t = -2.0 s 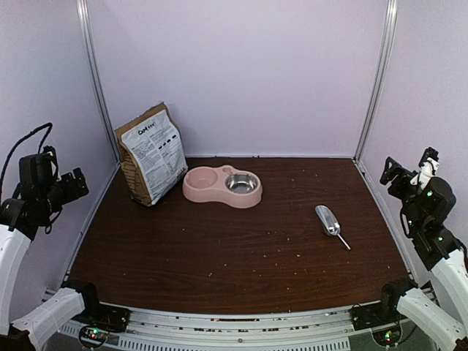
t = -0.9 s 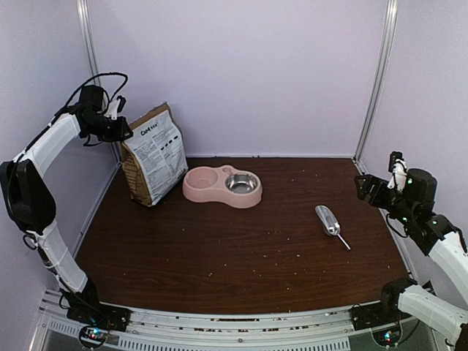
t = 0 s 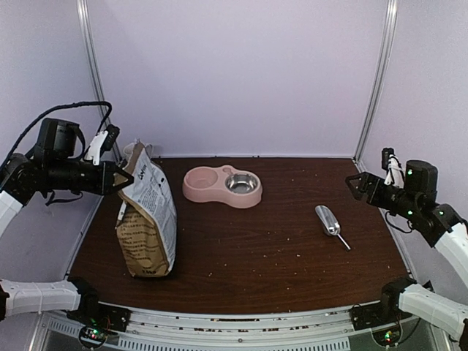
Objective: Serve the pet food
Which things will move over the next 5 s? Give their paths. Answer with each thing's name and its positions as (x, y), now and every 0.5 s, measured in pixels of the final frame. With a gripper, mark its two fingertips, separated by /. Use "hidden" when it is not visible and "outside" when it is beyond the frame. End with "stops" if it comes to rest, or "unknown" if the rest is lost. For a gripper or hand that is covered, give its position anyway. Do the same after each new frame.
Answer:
brown paper dog food bag: (146, 215) (196, 215) (197, 214) (197, 214) (198, 216) (201, 223) (232, 227) (244, 231) stops
robot's left gripper: (132, 179)/(133, 179) (199, 201)/(200, 201) (163, 160)/(183, 165) (134, 178)/(159, 177) (131, 202)/(155, 203) (130, 203)/(152, 205) (139, 202)/(158, 206) (162, 201)/(181, 204) (176, 182)/(195, 179) (190, 181)/(207, 176) (192, 183)/(209, 178)
robot's right gripper: (346, 179)/(367, 187) (336, 189)/(356, 194) (306, 184)/(328, 192) (234, 162)/(268, 171) (177, 154)/(212, 160) (200, 174)/(208, 175) (228, 178)/(229, 178) (229, 191)/(230, 191) (240, 144)/(267, 150) (230, 182)/(250, 178) (240, 191)/(251, 187)

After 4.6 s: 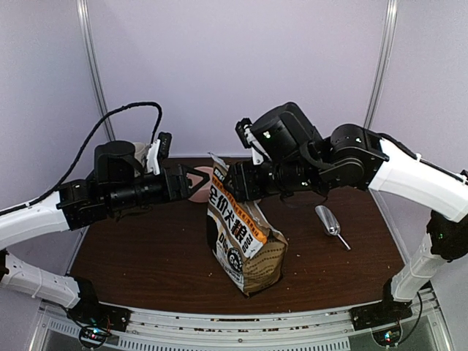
brown paper dog food bag: (244, 232) (244, 232) (239, 235) (225, 242) stops
robot's left gripper: (191, 182)/(208, 177) (193, 183)/(210, 178) (186, 178)/(202, 171) (171, 188)/(183, 183) (172, 191)/(184, 185) (161, 181)/(181, 172) (155, 161)/(178, 155) (157, 157)/(181, 152) (157, 159)/(181, 154) (165, 170)/(186, 164) (178, 170)/(190, 163)
robot's right gripper: (225, 184)/(248, 179) (250, 189)/(252, 188) (227, 201)/(228, 201) (197, 207)/(198, 207) (191, 201)/(203, 201) (198, 169)/(214, 167) (204, 173)/(212, 172) (206, 173)/(212, 172) (207, 176)/(212, 175) (209, 177)/(210, 177) (202, 180)/(203, 180)

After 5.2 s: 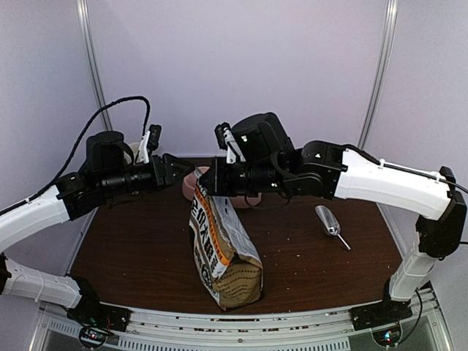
robot's left gripper: (185, 171)/(194, 166) (194, 169)/(198, 167) (197, 168)/(198, 167) (196, 169)/(197, 169) stops
robot's right gripper: (201, 181)/(202, 181) (201, 182)/(202, 182) (206, 182)/(207, 182) (209, 181)/(213, 181) (200, 176)/(210, 175) (202, 184)/(208, 183) (200, 184)/(205, 182) (202, 183)/(204, 183) (201, 185)/(204, 184) (203, 186)/(204, 186) (209, 181)/(210, 181)

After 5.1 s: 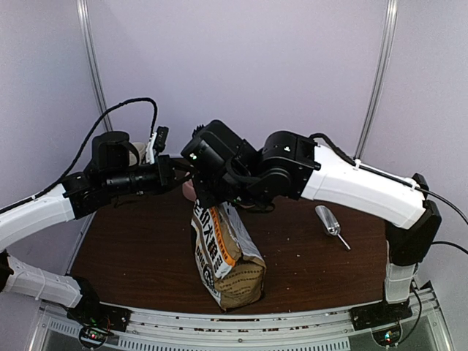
brown paper dog food bag: (227, 243) (227, 243) (227, 243) (228, 243) (228, 243) (228, 243) (229, 243) (230, 243) (234, 242) (238, 240) (238, 236)
robot's right gripper: (211, 179)/(212, 179) (214, 178)/(215, 177) (204, 179)/(212, 176) (203, 176)/(214, 172) (205, 185)/(214, 181) (206, 186)/(213, 183) (206, 187)/(207, 187) (214, 185)/(215, 184) (218, 183)/(219, 182) (231, 174)/(232, 173) (231, 172)/(232, 172)

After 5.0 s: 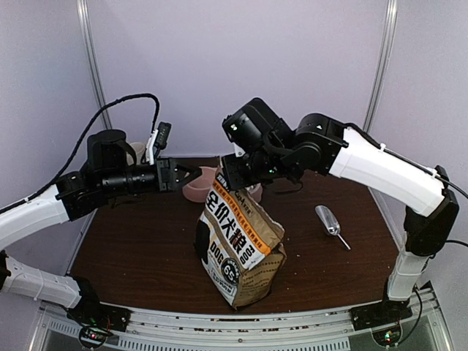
robot's left gripper: (196, 173)/(201, 172) (205, 176)/(212, 174) (205, 179)/(212, 178) (208, 185)/(212, 184) (215, 187)/(218, 186) (222, 187)/(224, 186) (225, 187)/(225, 187) (224, 188)/(224, 188) (223, 188)/(224, 188) (214, 185)/(215, 185) (218, 183)/(225, 181)
robot's right gripper: (232, 172)/(233, 171) (214, 177)/(214, 177) (212, 177)/(212, 177) (212, 177)/(213, 177) (215, 176)/(215, 176) (217, 175)/(218, 175) (220, 176)/(221, 176) (227, 176)/(227, 175) (228, 175)/(229, 175) (235, 175)/(235, 174) (229, 176)/(230, 176)

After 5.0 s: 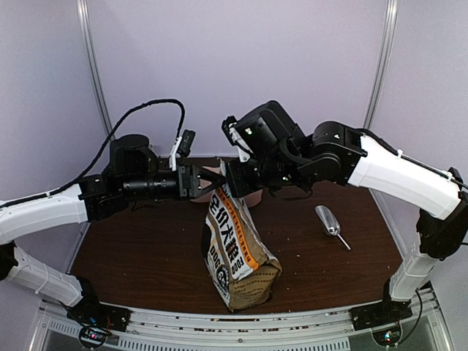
robot's left gripper: (218, 183)/(225, 181) (225, 187)/(229, 185) (230, 188)/(232, 188) (231, 188)/(231, 188) (225, 192)/(225, 192) (218, 192)/(218, 191) (200, 168)/(205, 167) (213, 188)/(228, 187) (218, 187)/(234, 185) (225, 187)/(231, 186) (228, 186)/(231, 185)
robot's right gripper: (229, 176)/(230, 176) (229, 176)/(229, 176) (229, 178)/(229, 178) (233, 178)/(234, 177) (236, 177)/(237, 177) (238, 177)/(239, 176) (243, 175)/(249, 173) (240, 177)/(265, 174) (236, 179)/(264, 177) (234, 184)/(262, 181) (228, 192)/(257, 188)

